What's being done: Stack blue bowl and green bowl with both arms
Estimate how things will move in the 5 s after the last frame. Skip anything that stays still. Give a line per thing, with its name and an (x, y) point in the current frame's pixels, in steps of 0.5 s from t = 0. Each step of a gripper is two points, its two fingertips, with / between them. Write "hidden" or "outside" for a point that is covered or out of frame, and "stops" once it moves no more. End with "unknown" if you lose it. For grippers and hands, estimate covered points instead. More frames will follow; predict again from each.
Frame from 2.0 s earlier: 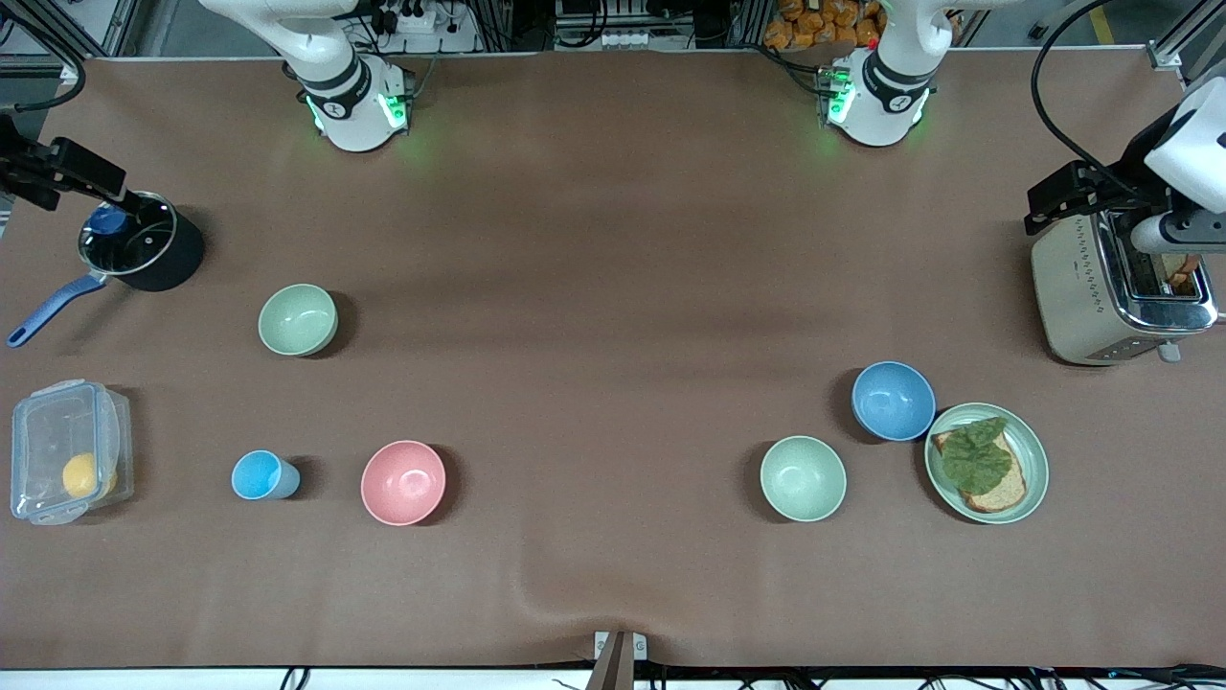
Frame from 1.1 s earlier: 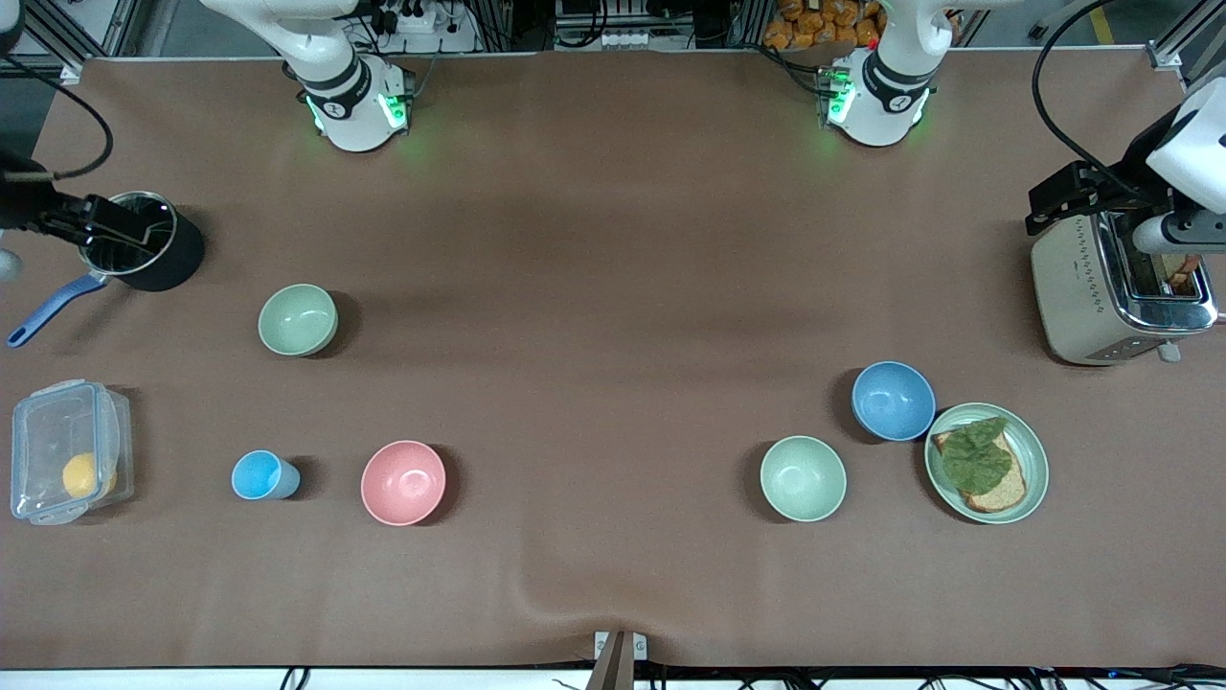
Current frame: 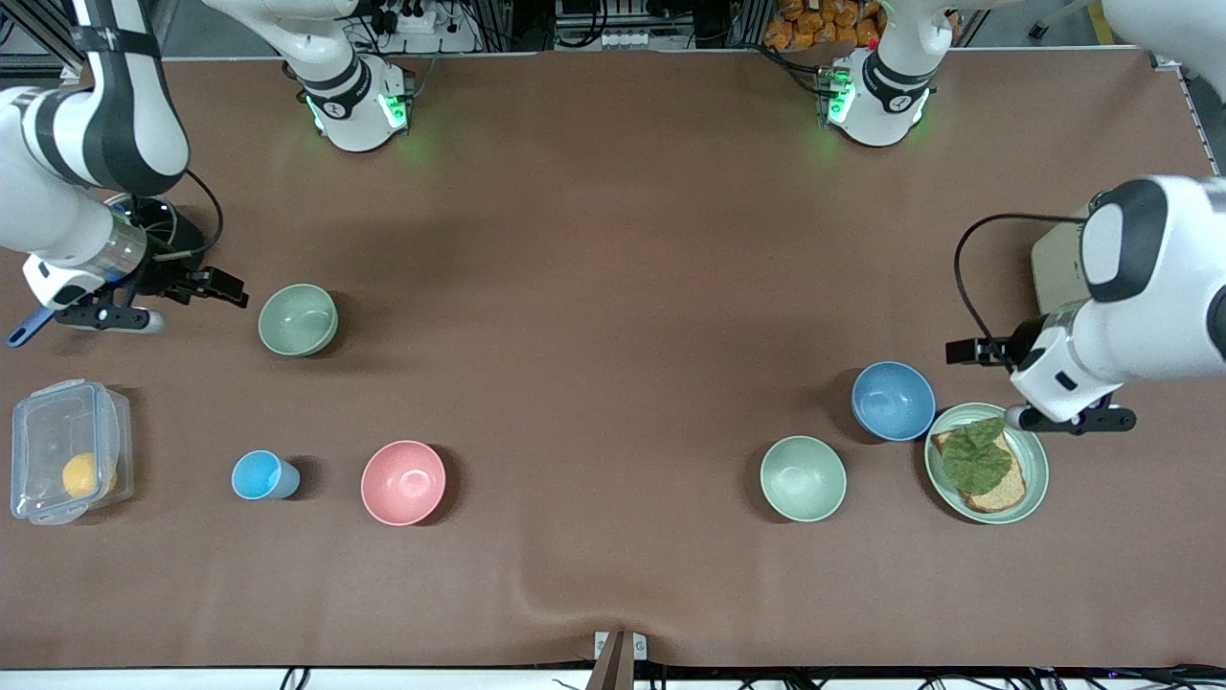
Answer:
green bowl: (297, 320) (297, 320) (297, 320) (296, 321) (301, 326) (330, 334) (383, 335) (456, 331) (511, 319) (561, 307) (611, 294)
blue bowl: (893, 401) (893, 401) (893, 401) (893, 401) (894, 404) (901, 416) (880, 407) (822, 387) (789, 372) (764, 359) (739, 346)
robot's left gripper: (951, 358)/(1014, 357) (918, 394)/(974, 392) (904, 410)/(954, 406) (888, 405)/(936, 402) (904, 410)/(924, 409) (931, 418)/(934, 418) (914, 409)/(917, 409) (849, 390)/(852, 390) (790, 370)/(794, 370) (766, 360)/(770, 360) (769, 349)/(773, 349)
robot's right gripper: (189, 299)/(242, 302) (215, 317)/(264, 318) (219, 329)/(267, 328) (230, 334)/(268, 334) (257, 337)/(263, 337) (294, 336)/(297, 336) (349, 331)/(351, 332) (421, 324)/(424, 325) (495, 302)/(497, 303) (561, 287)/(564, 288) (584, 283)/(586, 284)

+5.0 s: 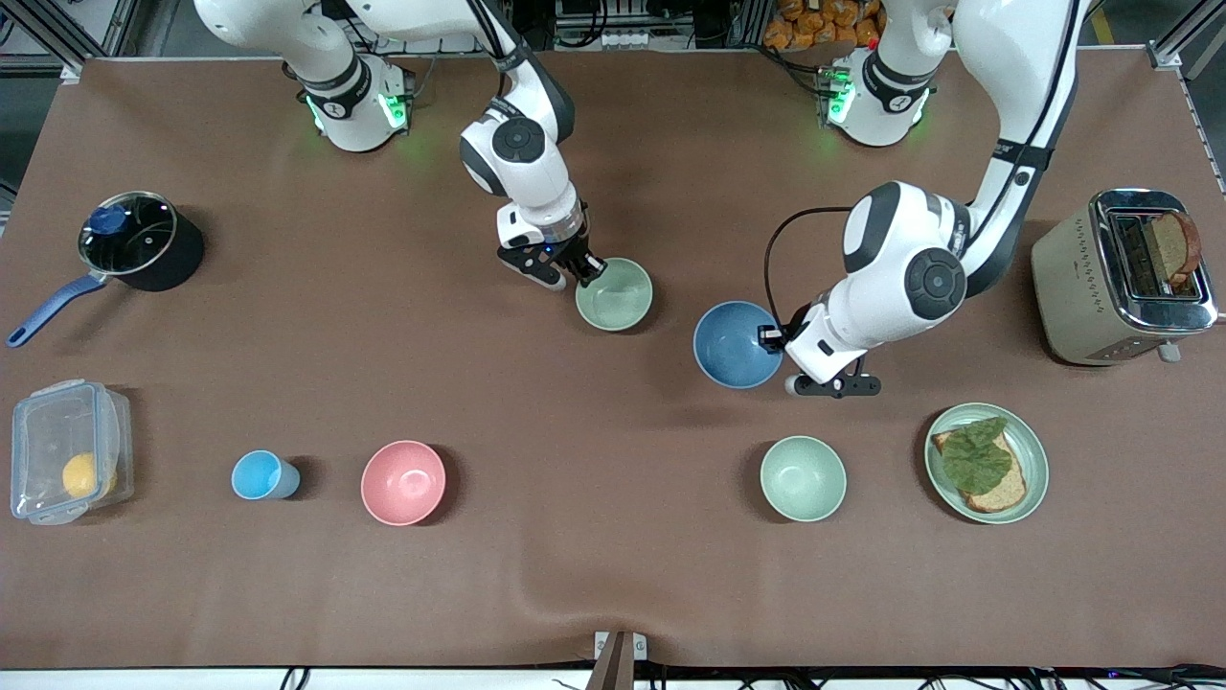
blue bowl: (738, 345) (700, 325) (663, 305) (644, 290) (631, 286) (623, 291) stops
robot's left gripper: (769, 348)/(772, 348) (724, 330)/(727, 330) (694, 306)/(698, 306) (677, 287)/(680, 287) (664, 286)/(667, 286) (651, 294)/(654, 293) (647, 292)/(650, 291) (641, 289)/(646, 288) (621, 298)/(658, 290) (647, 320)/(695, 307) (782, 361)/(837, 338)
robot's right gripper: (584, 283)/(586, 284) (579, 286)/(592, 293) (554, 285)/(589, 310) (528, 299)/(556, 333) (538, 302)/(553, 342) (564, 296)/(571, 339) (569, 293)/(577, 335) (568, 293)/(577, 334) (567, 293)/(578, 334) (548, 298)/(566, 335) (505, 284)/(531, 320)

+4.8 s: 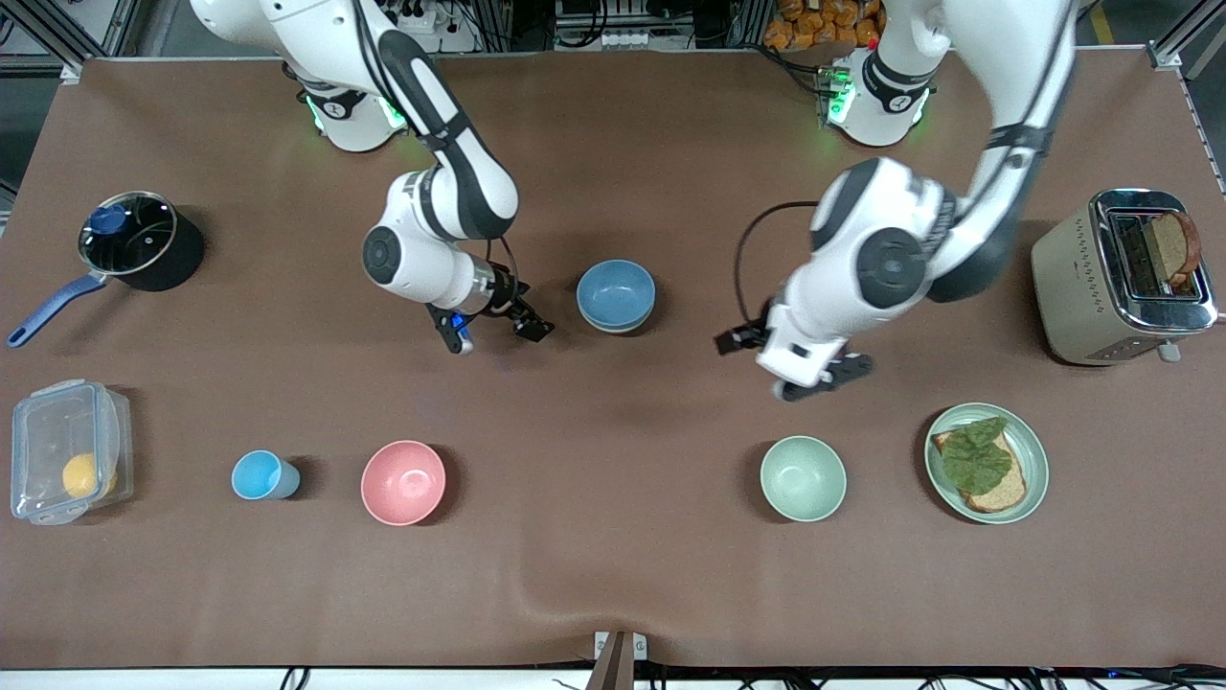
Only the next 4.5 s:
robot's left gripper: (728, 346)/(781, 328) (864, 360)/(923, 337) (956, 313)/(1022, 289) (1021, 287)/(1096, 272) (1013, 270)/(1092, 262) (992, 266)/(1070, 261) (1006, 256)/(1088, 260) (1007, 252)/(1088, 255) (1028, 253)/(1109, 255) (1012, 248)/(1094, 253)
robot's right gripper: (527, 291)/(550, 328) (470, 271)/(499, 307) (409, 254)/(443, 292) (345, 245)/(381, 283) (265, 233)/(306, 272) (201, 234)/(249, 265) (167, 194)/(222, 219) (91, 168)/(156, 191) (36, 185)/(105, 202) (19, 188)/(92, 202)

